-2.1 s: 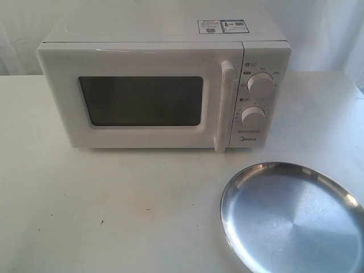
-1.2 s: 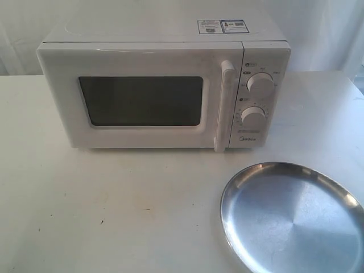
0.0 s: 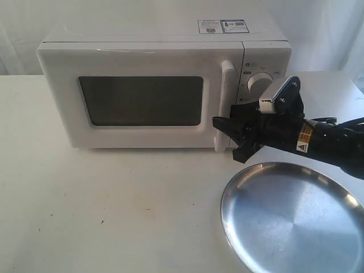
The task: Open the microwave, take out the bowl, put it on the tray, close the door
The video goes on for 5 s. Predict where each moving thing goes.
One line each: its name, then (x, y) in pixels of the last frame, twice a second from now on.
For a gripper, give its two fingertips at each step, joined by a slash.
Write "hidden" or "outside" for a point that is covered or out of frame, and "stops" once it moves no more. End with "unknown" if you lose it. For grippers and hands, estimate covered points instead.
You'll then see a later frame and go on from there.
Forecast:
white microwave door: (142, 98) (142, 98) (142, 98) (133, 121) (134, 118) (135, 119) (134, 120) (139, 111) (140, 106) (142, 102) (141, 103)
black robot gripper: (213, 122)/(231, 109) (219, 118)/(229, 110) (219, 119)/(229, 111) (187, 177)/(189, 163) (191, 170)/(193, 159) (192, 188)/(208, 163) (198, 186)/(207, 170) (206, 179)/(210, 168) (224, 147)/(224, 139) (236, 119)/(234, 113) (232, 109)/(231, 99)

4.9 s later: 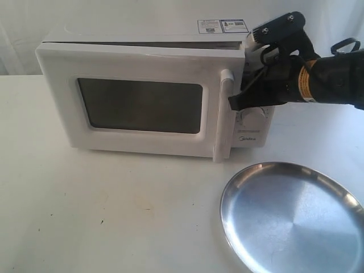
white microwave door: (142, 102) (140, 106) (140, 106) (140, 106) (106, 126) (63, 152) (41, 162) (32, 162) stops
cream bowl: hidden hidden hidden hidden hidden (167, 92) (167, 92) (167, 92) (167, 92) hidden (158, 81)
black robot gripper: (231, 106)/(229, 100) (237, 122)/(240, 98) (236, 115)/(241, 90) (235, 107)/(243, 81) (221, 125)/(226, 106) (204, 148)/(206, 139) (188, 145)/(189, 138) (171, 125)/(174, 116) (156, 107)/(168, 91) (154, 105)/(163, 91) (134, 100)/(141, 90)

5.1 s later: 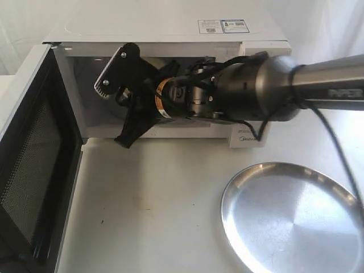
cream bowl: (158, 81) (282, 197) (296, 216) (294, 218) stops
black robot gripper: (125, 98)/(131, 90) (249, 205)/(253, 196) (265, 226)/(271, 217) (177, 220)/(182, 210) (89, 213)/(93, 204) (55, 246)/(65, 208) (25, 271)/(40, 212) (6, 267)/(26, 216) (1, 270)/(21, 223) (0, 272)/(11, 237) (0, 272)/(1, 253)

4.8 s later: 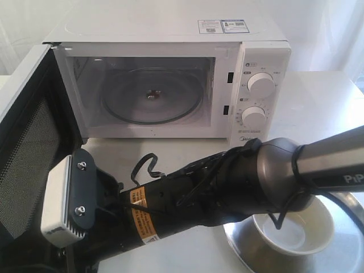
white microwave door: (24, 161) (25, 161) (39, 164) (44, 164) (42, 164) (42, 164) (43, 164) (42, 164) (91, 148) (128, 121) (141, 102)
black robot gripper: (0, 272)/(0, 251) (0, 272)/(3, 254) (37, 272)/(45, 260) (86, 230)/(86, 224) (82, 226)/(86, 216) (0, 151)/(0, 131) outside outside (162, 108)/(165, 100) (148, 118)/(151, 110) (161, 108)/(164, 101)

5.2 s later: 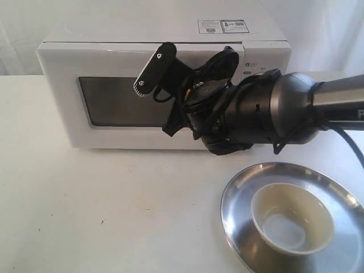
black robot gripper: (175, 97)/(179, 91) (157, 90)/(158, 84) (205, 167)/(205, 157) outside outside outside outside outside outside outside outside

